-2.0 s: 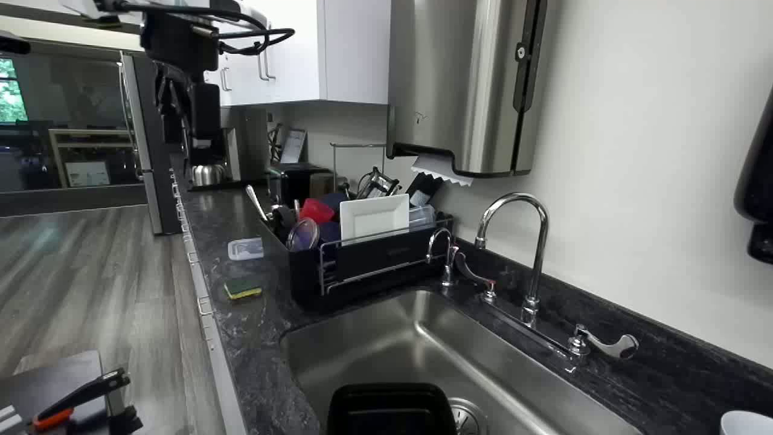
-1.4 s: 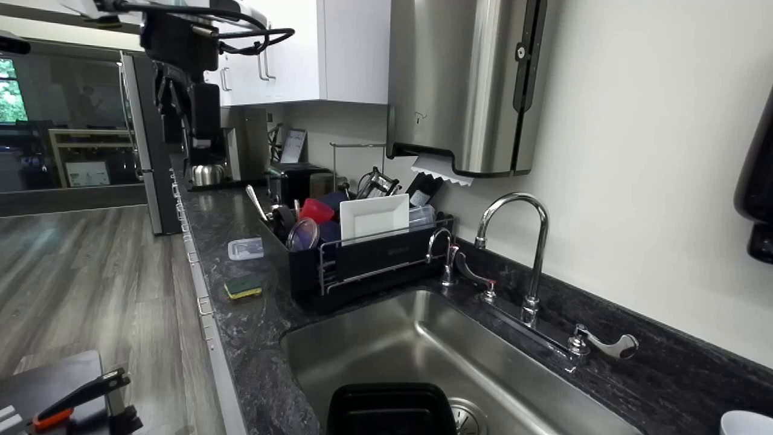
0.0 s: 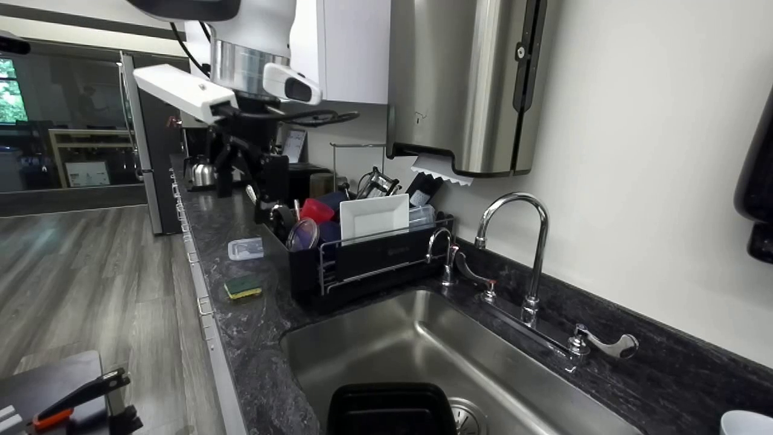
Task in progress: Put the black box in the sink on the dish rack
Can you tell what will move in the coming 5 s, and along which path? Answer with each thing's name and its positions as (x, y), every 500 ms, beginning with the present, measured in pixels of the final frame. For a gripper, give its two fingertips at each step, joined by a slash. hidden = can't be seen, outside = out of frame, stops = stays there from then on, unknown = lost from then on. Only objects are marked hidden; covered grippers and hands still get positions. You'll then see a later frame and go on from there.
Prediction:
gripper: (259, 220)/(224, 196) (307, 237)/(260, 218) (344, 255)/(296, 237) (345, 253)/(297, 236) (361, 276)/(312, 259) (394, 290)/(345, 278) (429, 323)/(380, 315) (451, 331)/(401, 324) (458, 354)/(407, 347) stops

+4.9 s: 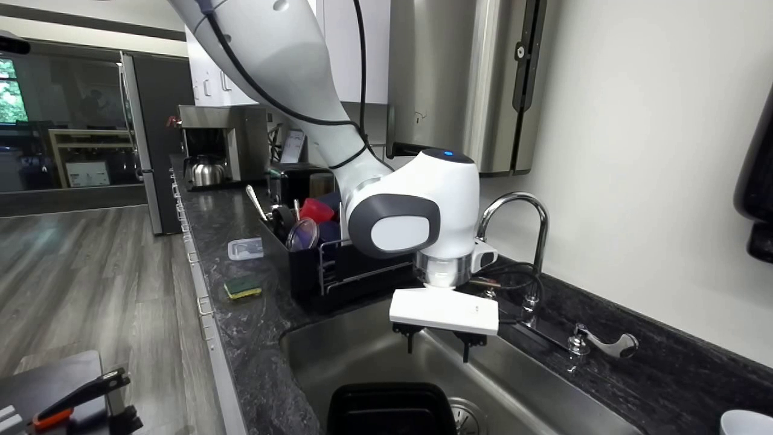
black plastic box: (391, 422) (391, 422) (392, 422) (394, 423) (396, 424) (407, 417) (423, 401) (417, 369) (410, 338) (383, 320) (354, 297)
gripper: (461, 357)/(412, 350) (450, 384)/(401, 376) (462, 430)/(413, 424) outside outside outside (481, 408)/(480, 408) (478, 375)/(476, 375) (468, 342)/(466, 342) (447, 311)/(445, 312) (416, 295)/(414, 296)

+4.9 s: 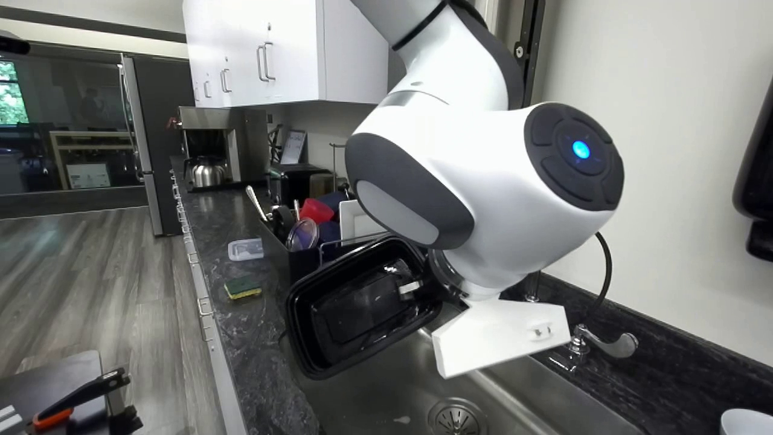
black plastic box: (364, 307) (327, 270) (291, 233) (282, 219) (287, 263) (301, 269) (306, 253) (301, 234) (280, 219) (259, 206) (254, 190)
gripper: (427, 298)/(425, 299) (379, 278)/(378, 279) (354, 217)/(353, 218) (350, 199)/(348, 200) (348, 254)/(346, 255) (366, 275)/(364, 276) (363, 263)/(361, 263) (361, 242)/(359, 242) (340, 226)/(338, 226) (320, 212)/(318, 212) (312, 195)/(310, 195)

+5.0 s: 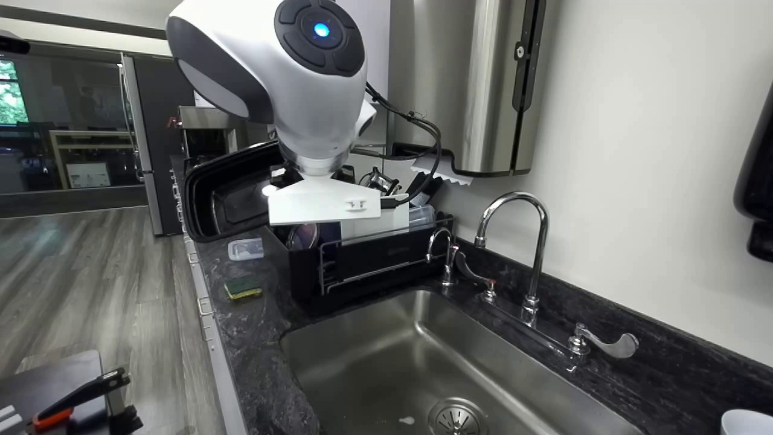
black plastic box: (254, 190) (257, 194) (257, 193) (246, 169) (232, 131) (223, 127) (224, 127) (225, 109) (226, 89) (231, 85) (245, 114)
gripper: (312, 195)/(310, 195) (318, 204)/(316, 204) (318, 204)/(316, 204) (308, 173)/(306, 173) (295, 133)/(293, 133) (280, 123)/(279, 123) (279, 116)/(278, 116) (277, 76)/(276, 77) (270, 46)/(269, 47) (278, 62)/(277, 63) (292, 89)/(290, 90)

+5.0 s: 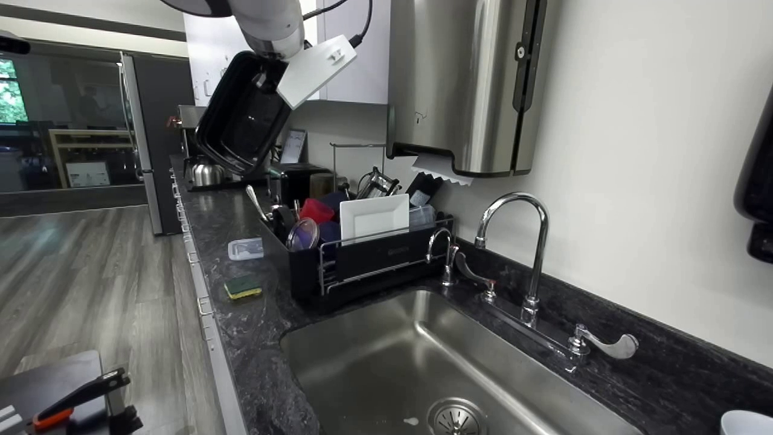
black plastic box: (245, 114) (266, 143) (287, 147) (301, 154) (315, 161) (329, 167) (336, 169) (342, 172) (342, 178) (344, 195) (344, 195)
gripper: (292, 89)/(290, 90) (309, 120)/(308, 121) (328, 123)/(326, 124) (345, 136)/(343, 137) (356, 140)/(355, 141) (366, 143)/(365, 144) (373, 146)/(372, 146) (379, 152)/(378, 152) (380, 153)/(377, 155) (385, 151)/(368, 166) (380, 152)/(352, 174)

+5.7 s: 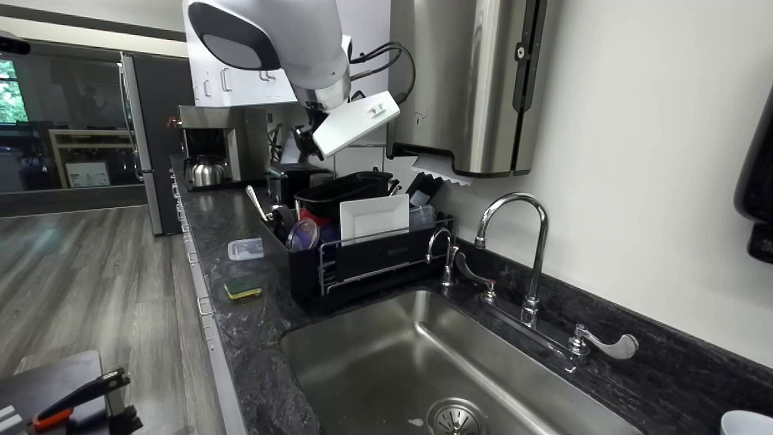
gripper: (356, 135)/(321, 156) (384, 114)/(344, 142) (379, 109)/(337, 142) (387, 131)/(341, 166) (394, 133)/(346, 171) (392, 129)/(344, 168) (376, 172)/(321, 203) (384, 179)/(324, 209) (387, 180)/(327, 210) (423, 186)/(365, 230) (399, 208)/(360, 247)

